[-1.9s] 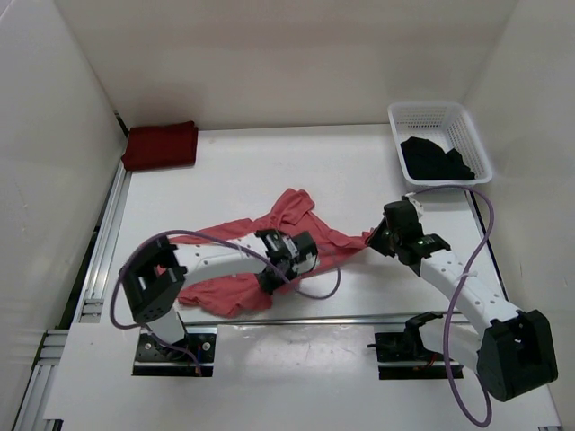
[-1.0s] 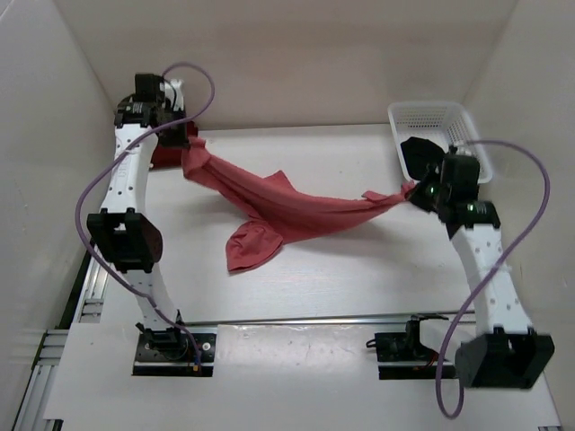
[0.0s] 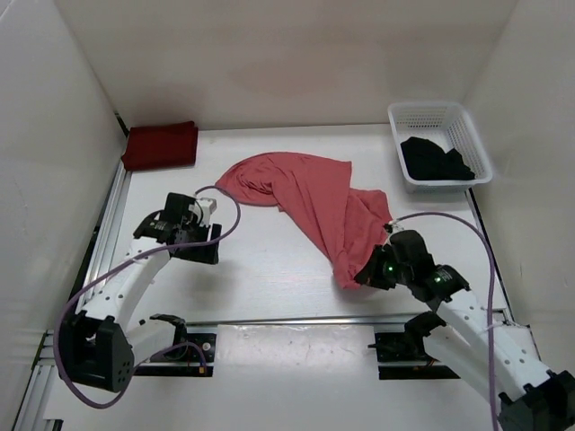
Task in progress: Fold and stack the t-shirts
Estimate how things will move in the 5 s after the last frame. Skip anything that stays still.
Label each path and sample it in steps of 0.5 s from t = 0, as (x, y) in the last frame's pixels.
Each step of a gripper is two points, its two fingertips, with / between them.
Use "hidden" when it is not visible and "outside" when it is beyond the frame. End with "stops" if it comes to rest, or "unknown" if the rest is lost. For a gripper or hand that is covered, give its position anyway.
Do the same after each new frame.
pink-red t-shirt: (319, 203) (318, 221) (316, 223) (314, 225) (309, 224) (301, 198) (291, 201) (290, 199) (288, 177) (277, 133) (278, 189)
robot's left gripper: (195, 256)/(217, 259) (201, 194)/(224, 197) (222, 176)/(243, 179) (245, 185)/(262, 189) (248, 195)/(248, 195) (197, 216)/(197, 216) (205, 243)/(205, 243) (204, 243)/(204, 243) (200, 239)/(200, 239) (170, 92)/(170, 92) (173, 207)/(173, 207)
robot's right gripper: (355, 277)/(355, 277) (371, 162)/(371, 162) (359, 139)/(377, 143) (333, 226)/(356, 227) (316, 268)/(328, 271) (340, 196)/(340, 196) (352, 201)/(372, 208) (329, 235)/(349, 242) (332, 237)/(332, 237) (390, 87)/(390, 87) (371, 232)/(371, 232)

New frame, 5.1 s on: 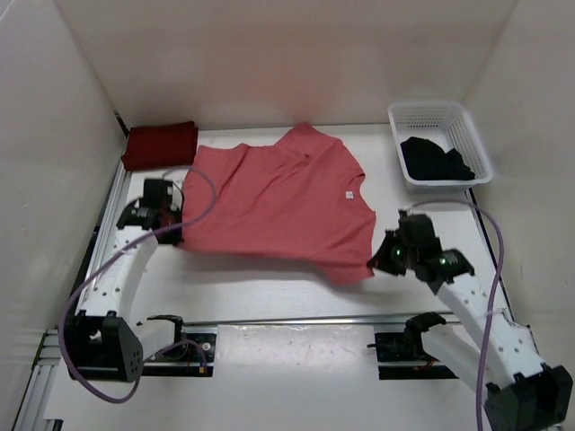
pink-red t-shirt: (279, 202) (277, 229) (280, 194) (294, 173) (298, 177) (294, 202) (289, 223) (287, 210) (286, 192) (296, 109) (293, 198)
robot's left gripper: (174, 241)/(174, 241) (167, 291)/(167, 291) (181, 169)/(181, 169) (169, 97)/(169, 97) (189, 238)/(189, 238) (170, 273)/(187, 276) (173, 279)/(190, 281) (183, 277)/(183, 277) (179, 184)/(179, 184) (159, 91)/(159, 91) (188, 240)/(188, 240)
robot's right gripper: (369, 263)/(369, 263) (365, 292)/(365, 292) (373, 148)/(373, 148) (418, 80)/(418, 80) (377, 254)/(377, 254) (376, 279)/(376, 279) (376, 279)/(376, 279) (376, 281)/(376, 281) (383, 172)/(383, 172) (440, 83)/(440, 83) (388, 257)/(388, 257)

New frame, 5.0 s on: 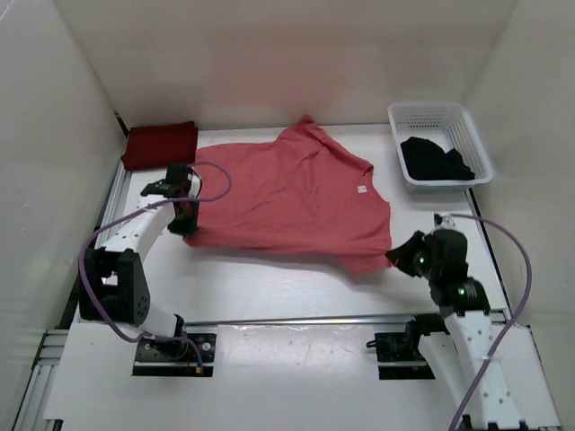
pink-red t-shirt: (293, 198) (282, 221) (281, 211) (281, 207) (281, 207) (281, 207) (281, 207) (281, 218) (280, 240) (279, 248) (279, 249)
robot's left gripper: (189, 235)/(189, 235) (176, 286)/(176, 286) (177, 260)/(178, 260) (178, 255)/(179, 255) (166, 238)/(179, 235) (152, 252)/(171, 245) (167, 261)/(192, 255) (182, 259)/(183, 259) (165, 283)/(166, 283) (149, 259)/(169, 258) (171, 260)/(192, 264)
robot's right gripper: (389, 252)/(389, 252) (387, 271)/(387, 271) (376, 222)/(376, 222) (362, 195)/(362, 195) (359, 193)/(359, 193) (354, 178)/(379, 185) (364, 233)/(391, 242) (379, 238)/(379, 238) (386, 281)/(386, 281) (387, 293)/(391, 298) (387, 296)/(391, 300)

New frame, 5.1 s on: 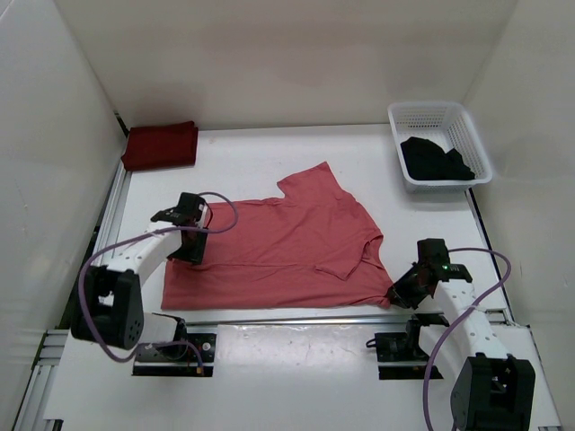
robot's left gripper: (173, 259)/(192, 263) (176, 257)/(176, 257) (153, 244)/(179, 247) (304, 241)/(318, 261) (337, 263)/(346, 278) (338, 265)/(346, 279) (340, 269)/(344, 276) (343, 268)/(349, 279) (345, 274)/(345, 275) (331, 255)/(332, 256) (319, 237)/(321, 240)

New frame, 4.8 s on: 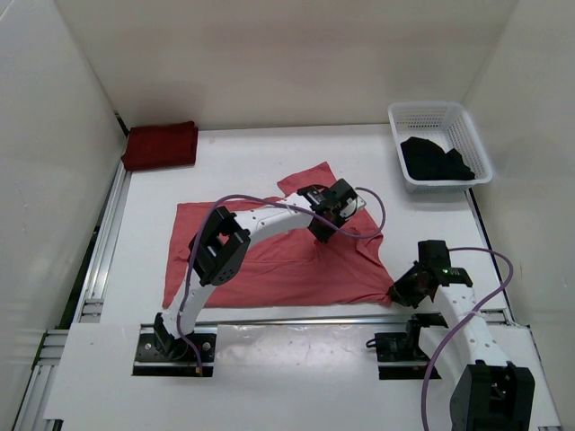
robot's left gripper: (322, 239)/(322, 239) (308, 229)/(322, 244) (273, 206)/(293, 221) (150, 285)/(180, 289) (165, 296)/(173, 296) (164, 297)/(164, 297) (144, 306)/(173, 306) (152, 215)/(178, 212) (166, 203)/(191, 199) (181, 207)/(196, 204) (194, 207)/(194, 207)
robot's right gripper: (389, 294)/(392, 297) (387, 288)/(395, 298) (393, 242)/(413, 260) (379, 290)/(402, 312) (382, 305)/(391, 314) (388, 300)/(388, 300) (384, 254)/(408, 275) (323, 153)/(349, 160) (327, 166)/(349, 175) (331, 173)/(332, 173) (332, 176)/(332, 176)

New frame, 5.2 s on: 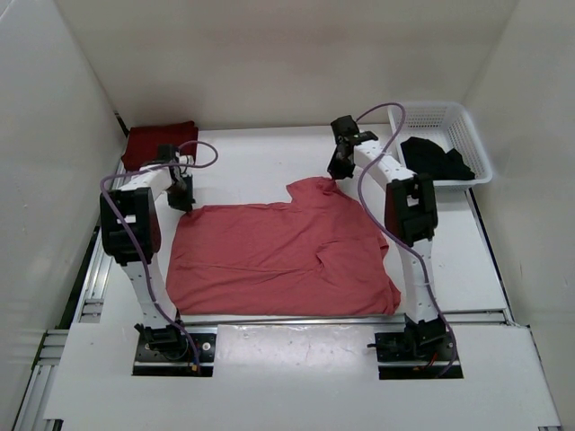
pink-red t-shirt: (284, 255) (281, 266) (281, 271) stops
robot's left gripper: (192, 211)/(192, 211) (177, 213)/(177, 213) (172, 232)/(172, 232) (173, 240)/(173, 240) (174, 254)/(176, 254) (158, 261)/(164, 261) (253, 195)/(273, 207) (313, 247)/(326, 257) (325, 251)/(332, 257) (323, 254)/(323, 254) (317, 251)/(323, 256)
robot's right gripper: (335, 178)/(335, 178) (363, 216)/(363, 216) (366, 244)/(366, 244) (366, 268)/(366, 268) (366, 282)/(366, 282) (360, 284)/(360, 284) stops

